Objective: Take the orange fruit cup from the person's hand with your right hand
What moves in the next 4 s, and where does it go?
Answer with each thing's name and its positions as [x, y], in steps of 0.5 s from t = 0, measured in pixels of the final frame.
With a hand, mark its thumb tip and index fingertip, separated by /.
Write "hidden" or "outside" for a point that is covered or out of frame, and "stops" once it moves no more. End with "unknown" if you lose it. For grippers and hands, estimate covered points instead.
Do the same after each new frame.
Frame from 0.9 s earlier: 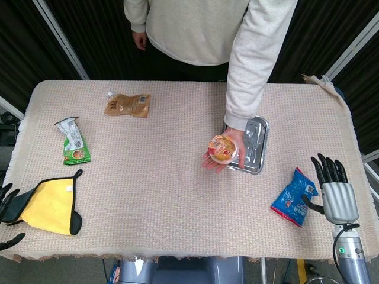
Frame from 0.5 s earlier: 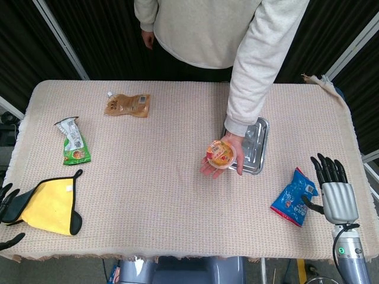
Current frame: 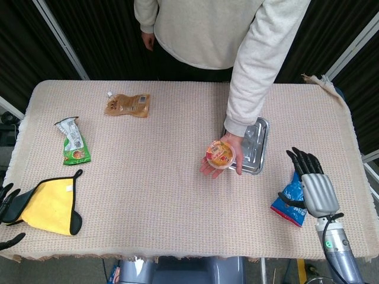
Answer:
orange fruit cup: [220, 154] [220, 154] [219, 154] [219, 154] [219, 155] [220, 154] [255, 166] [270, 179] [278, 185]
right robot hand: [279, 193]/[287, 151] [247, 188]/[248, 147] [223, 181]/[218, 141] [219, 175]/[215, 137] [217, 172]/[213, 141] [218, 168]/[214, 138] [250, 181]/[250, 151] [265, 192]/[266, 166] [270, 197]/[270, 160]
human hand on the right: [239, 175]/[213, 179] [239, 174]/[213, 179] [239, 173]/[213, 179] [238, 173]/[213, 179] [238, 174]/[212, 179] [235, 173]/[207, 177] [236, 170]/[208, 174] [237, 167]/[210, 172] [239, 166]/[211, 170]

